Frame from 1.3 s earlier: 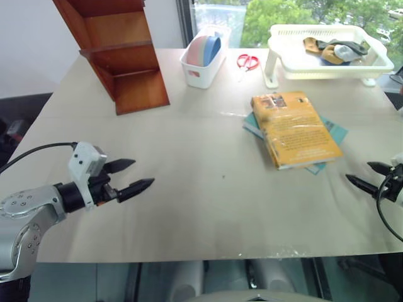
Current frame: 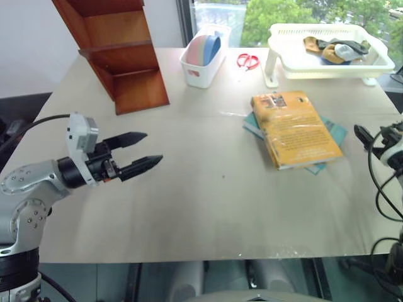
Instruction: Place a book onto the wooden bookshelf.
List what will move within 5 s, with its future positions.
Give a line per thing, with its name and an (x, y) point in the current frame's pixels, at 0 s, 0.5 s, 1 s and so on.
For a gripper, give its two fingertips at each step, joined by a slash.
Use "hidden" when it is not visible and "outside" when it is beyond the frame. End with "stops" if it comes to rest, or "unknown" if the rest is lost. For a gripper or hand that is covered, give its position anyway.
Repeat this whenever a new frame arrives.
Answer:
yellow book: (295, 128) (287, 128) (258, 135) (240, 150) (230, 154) (224, 154) (221, 154) (221, 154) (220, 151) (214, 115) (202, 53)
teal book: (295, 131) (286, 131) (258, 136) (240, 148) stops
left gripper: (147, 135)/(162, 157) (145, 124)/(156, 151) (144, 129)/(156, 156) (144, 131)/(156, 158) (144, 131)/(156, 157) (149, 130)/(161, 147) (160, 144)/(167, 149) (179, 158)/(183, 154) (189, 164)/(194, 156) (184, 139)/(190, 131) (176, 74)/(182, 63)
right gripper: (379, 128)/(355, 125) (336, 130)/(321, 125) (300, 135)/(289, 138) (292, 137)/(280, 147) (275, 138)/(265, 158) (268, 132)/(259, 155) (290, 133)/(282, 161) (308, 136)/(303, 168) (311, 137)/(307, 170) (327, 114)/(327, 143) (344, 89)/(348, 115)

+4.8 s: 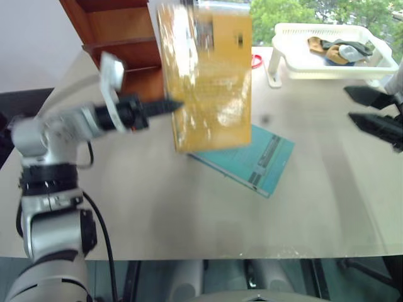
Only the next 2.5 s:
yellow book: (208, 79) (194, 14) (134, 2) (113, 8) (118, 17) (123, 26)
left gripper: (179, 113)/(184, 104) (171, 16)/(178, 1) (122, 11)/(123, 0) (98, 20)/(94, 0) (92, 29)/(83, 0) (85, 38)/(72, 0)

